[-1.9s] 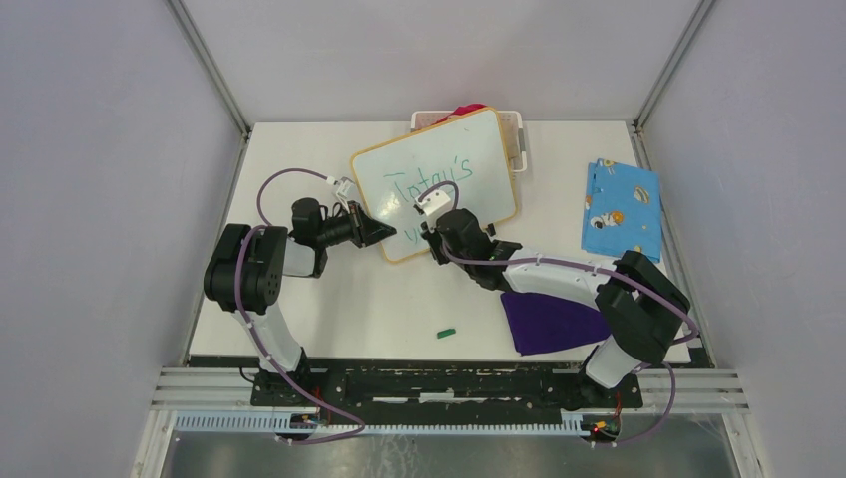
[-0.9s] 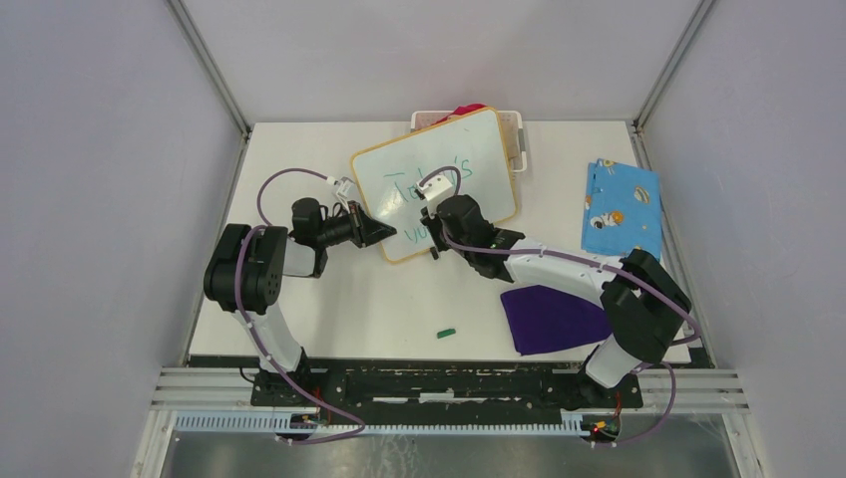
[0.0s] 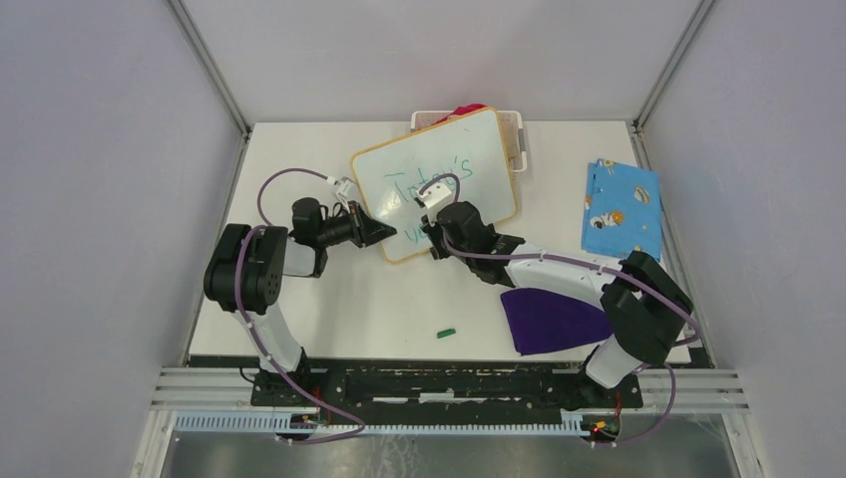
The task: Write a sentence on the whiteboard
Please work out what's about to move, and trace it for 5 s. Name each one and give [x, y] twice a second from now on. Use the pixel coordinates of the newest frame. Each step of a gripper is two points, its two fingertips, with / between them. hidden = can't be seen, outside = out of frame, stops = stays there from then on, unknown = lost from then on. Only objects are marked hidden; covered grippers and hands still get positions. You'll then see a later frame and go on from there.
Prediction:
green marker pen: [426, 226] [430, 220] [433, 215] [432, 218] [438, 226] [440, 220] [439, 213] [440, 215] [444, 215] stops
robot's right gripper: [431, 232]/[434, 230] [438, 220]/[441, 218] [437, 220]/[440, 218] [437, 224]/[440, 222] [444, 235]/[447, 233] [445, 229]/[448, 227] [443, 217]/[446, 216] stops

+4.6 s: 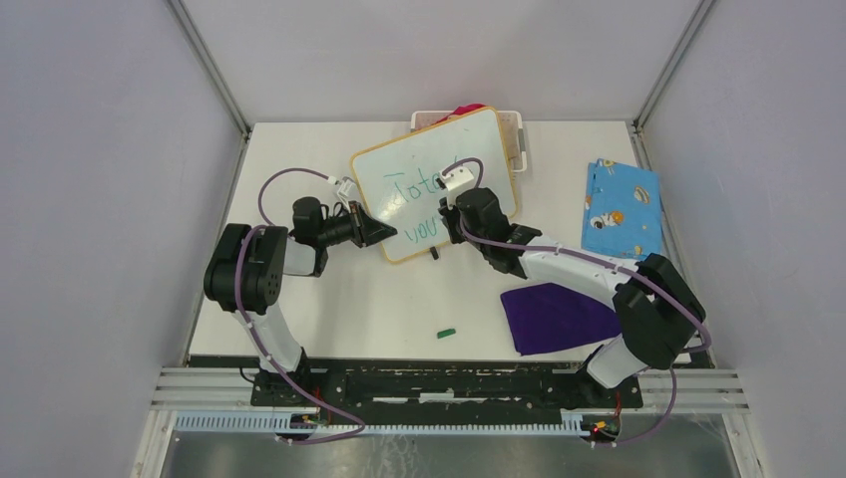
green marker pen: [444, 211] [448, 220] [448, 221] [447, 215] [451, 210] [462, 208] [478, 212] [475, 213] stops
robot's right gripper: [447, 217]/[450, 215] [450, 224]/[453, 223] [454, 231]/[457, 229] [450, 223]/[453, 222] [454, 218]/[457, 217] [464, 212]/[467, 211] [480, 212]/[484, 211] [474, 213]/[477, 212] stops

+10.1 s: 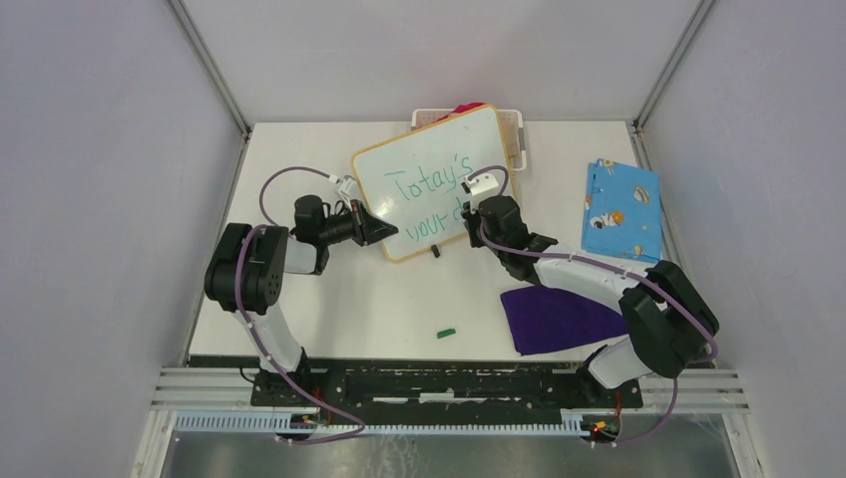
green marker pen: [467, 217] [468, 209] [470, 203] [474, 201] stops
robot's right gripper: [469, 221]/[472, 220] [473, 215]/[476, 214] [475, 207]/[478, 206] [480, 204]/[483, 203] [477, 206]/[480, 205] [477, 212]/[480, 211] [482, 212]/[485, 211] [481, 203]/[484, 202] [480, 202]/[483, 201] [480, 203]/[483, 202] [484, 212]/[487, 211]

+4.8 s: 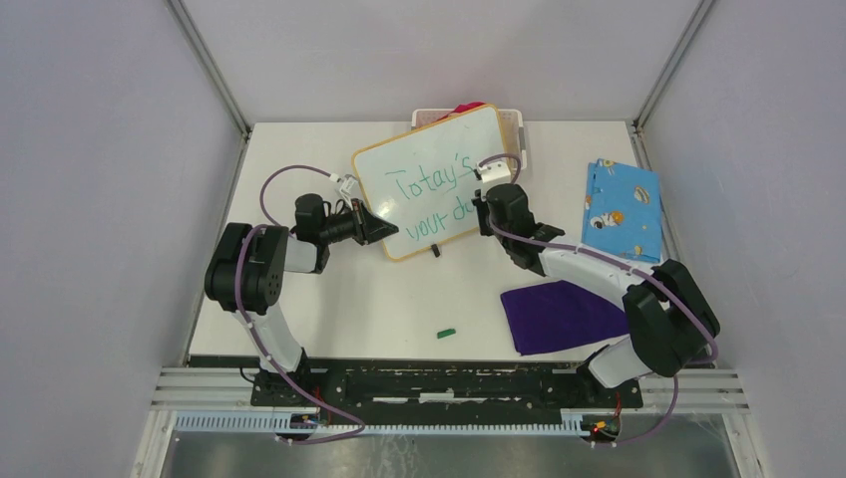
robot's right gripper: [483, 209]/[486, 209] [486, 211]/[490, 210] [484, 198]/[487, 197] [484, 200]/[487, 199] [487, 207]/[490, 206] [490, 206]/[494, 205] [490, 191]/[494, 190] [490, 195]/[493, 194] [492, 205]/[495, 204] [492, 214]/[496, 213] [482, 222]/[485, 222]

